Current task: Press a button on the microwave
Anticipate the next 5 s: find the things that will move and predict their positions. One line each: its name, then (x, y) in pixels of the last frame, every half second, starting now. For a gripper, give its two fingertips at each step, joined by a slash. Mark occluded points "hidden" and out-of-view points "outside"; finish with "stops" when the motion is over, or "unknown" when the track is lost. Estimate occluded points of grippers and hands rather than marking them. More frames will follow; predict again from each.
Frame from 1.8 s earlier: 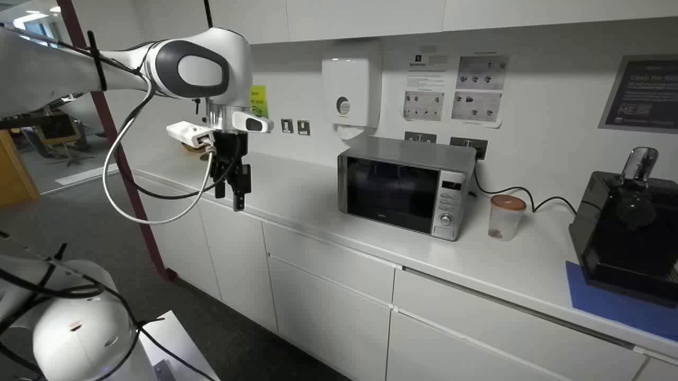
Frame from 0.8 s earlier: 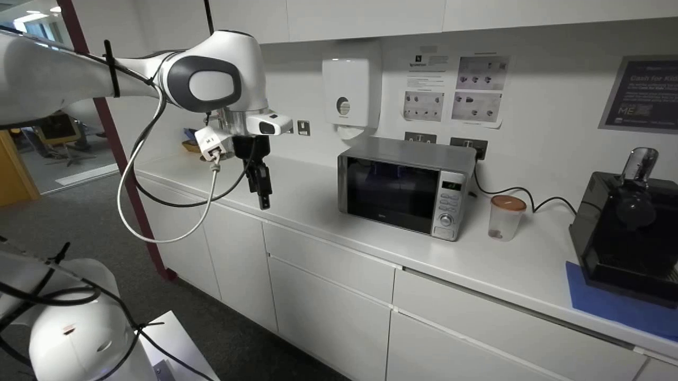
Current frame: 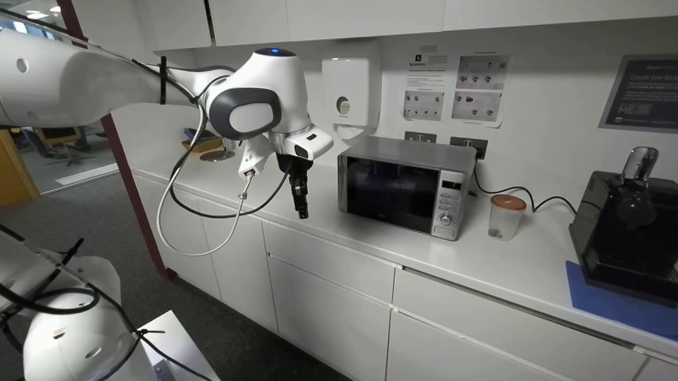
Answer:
gripper: (306, 218)/(304, 195) (323, 211)/(321, 187) (391, 221)/(390, 191) (437, 211)/(439, 177) (438, 210)/(441, 176) (438, 210)/(441, 176) (429, 193)/(431, 160) (431, 152)/(430, 120) (446, 152)/(453, 116) (442, 154)/(450, 119) (438, 158)/(446, 124)

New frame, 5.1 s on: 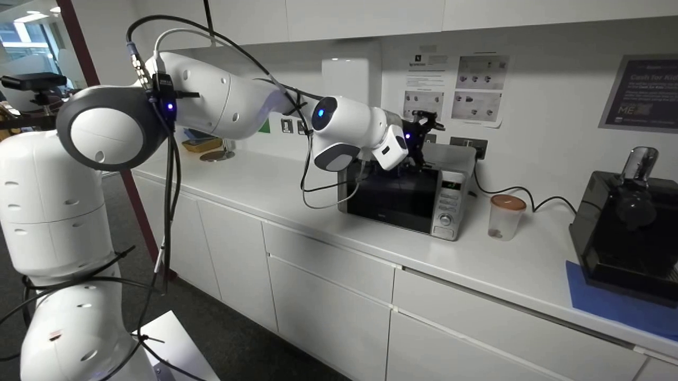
gripper: (433, 162)/(442, 130) (422, 163)/(432, 132) (448, 201)/(458, 166) (456, 208)/(453, 174) (476, 205)/(477, 171) (460, 214)/(465, 183) (439, 214)/(444, 188) (442, 203)/(443, 194) (451, 198)/(451, 198) (446, 202)/(446, 202) (445, 198)/(445, 198)

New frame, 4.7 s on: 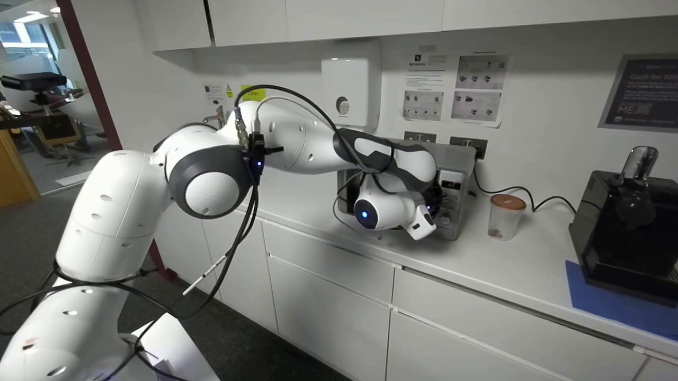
gripper: (444, 199)/(444, 199) (447, 200)/(447, 200) (447, 200)/(447, 200) (444, 198)/(444, 198) (444, 197)/(444, 197) (444, 197)/(444, 197) (443, 197)/(443, 197) (446, 194)/(446, 194) (461, 192)/(461, 192) (456, 190)/(456, 190) (444, 195)/(444, 195)

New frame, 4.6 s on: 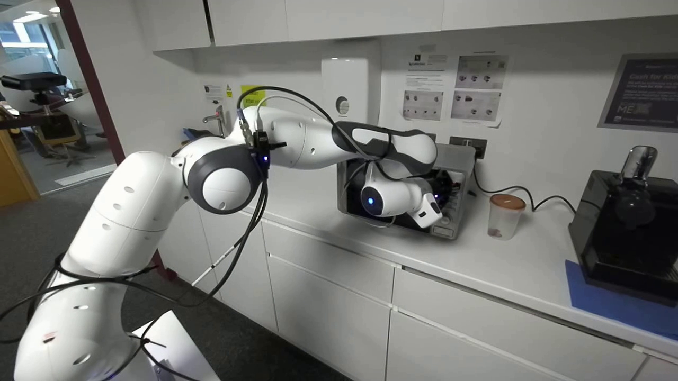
gripper: (454, 190)/(454, 190) (443, 197)/(443, 197) (445, 198)/(445, 198) (440, 195)/(440, 195) (441, 196)/(441, 196) (448, 200)/(448, 200) (449, 198)/(449, 198) (447, 197)/(447, 197) (437, 204)/(437, 204) (414, 220)/(414, 220) (372, 272)/(372, 272)

